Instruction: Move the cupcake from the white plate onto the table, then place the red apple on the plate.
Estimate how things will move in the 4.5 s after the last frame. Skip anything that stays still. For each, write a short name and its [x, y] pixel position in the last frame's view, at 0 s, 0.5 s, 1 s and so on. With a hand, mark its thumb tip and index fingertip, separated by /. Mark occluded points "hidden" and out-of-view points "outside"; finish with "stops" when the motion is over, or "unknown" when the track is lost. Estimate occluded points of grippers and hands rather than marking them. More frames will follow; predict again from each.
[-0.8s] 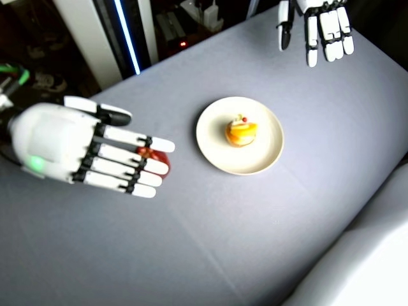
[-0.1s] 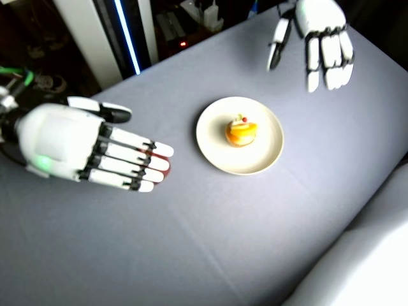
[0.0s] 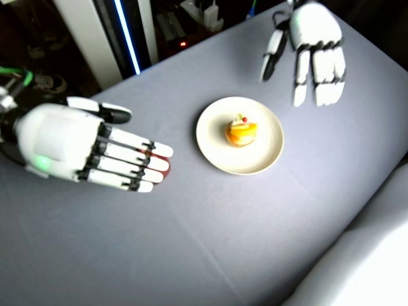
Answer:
orange fruit-topped cupcake: [241, 132] [241, 132] [247, 130] [273, 106] [293, 83] stops
red apple: [152, 163] [152, 163] [152, 163] [152, 163] [152, 163] [152, 163] [152, 163] hidden hidden [238, 155]
left robot hand: [129, 116]/[171, 152] [135, 114]/[179, 142] [135, 113]/[180, 139] [135, 112]/[180, 138] [135, 112]/[180, 136] [132, 118]/[182, 137] [133, 135]/[181, 152] [171, 129]/[205, 136] [219, 118]/[242, 110] [242, 109]/[277, 100]
right robot hand: [265, 80]/[297, 105] [249, 112]/[267, 146] [247, 118]/[258, 145] [269, 98]/[279, 121] [288, 75]/[299, 98] [275, 71]/[300, 92] [266, 61]/[309, 79] [265, 51]/[312, 61] [264, 46]/[315, 50] [264, 46]/[317, 48]

